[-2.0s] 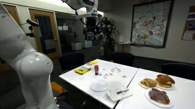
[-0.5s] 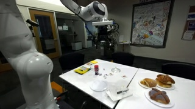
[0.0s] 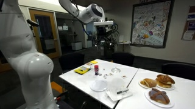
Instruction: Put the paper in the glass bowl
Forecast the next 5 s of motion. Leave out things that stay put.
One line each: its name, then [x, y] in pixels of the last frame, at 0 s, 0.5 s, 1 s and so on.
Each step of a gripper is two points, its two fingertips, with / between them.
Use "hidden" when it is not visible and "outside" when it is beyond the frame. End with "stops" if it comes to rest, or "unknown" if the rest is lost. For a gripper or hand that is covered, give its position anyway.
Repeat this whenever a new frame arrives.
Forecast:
gripper: [110, 48]/[99, 50] [110, 48]/[99, 50] [103, 54]/[94, 56] [102, 62]/[93, 63] [107, 62]/[98, 65] [109, 62]/[101, 65] [108, 60]/[101, 64] [109, 61]/[103, 66] [107, 64]/[103, 70] [110, 66]/[107, 72] [108, 64]/[105, 69]

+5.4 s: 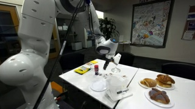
small paper packet: [105, 77] [105, 77] [105, 77] [105, 77] [105, 77] [104, 77] [105, 77] [105, 74] [104, 67] [102, 63] [101, 62]
gripper: [108, 64]/[105, 70] [109, 70]/[107, 76] [112, 71]/[110, 76] [111, 71]/[109, 76] [107, 72]/[105, 77] [105, 75]/[103, 78] [105, 76]/[104, 78] [105, 75]/[105, 75] [104, 67]/[104, 68] [102, 64]/[102, 64] [101, 63]/[101, 63]

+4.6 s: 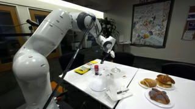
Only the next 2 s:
small paper packet: [102, 63] [100, 62] [97, 64] [96, 64] hidden
gripper: [102, 63]/[102, 64] [100, 63]/[100, 63] [97, 65]/[97, 65] [95, 65]/[96, 66] [97, 63]/[99, 65]

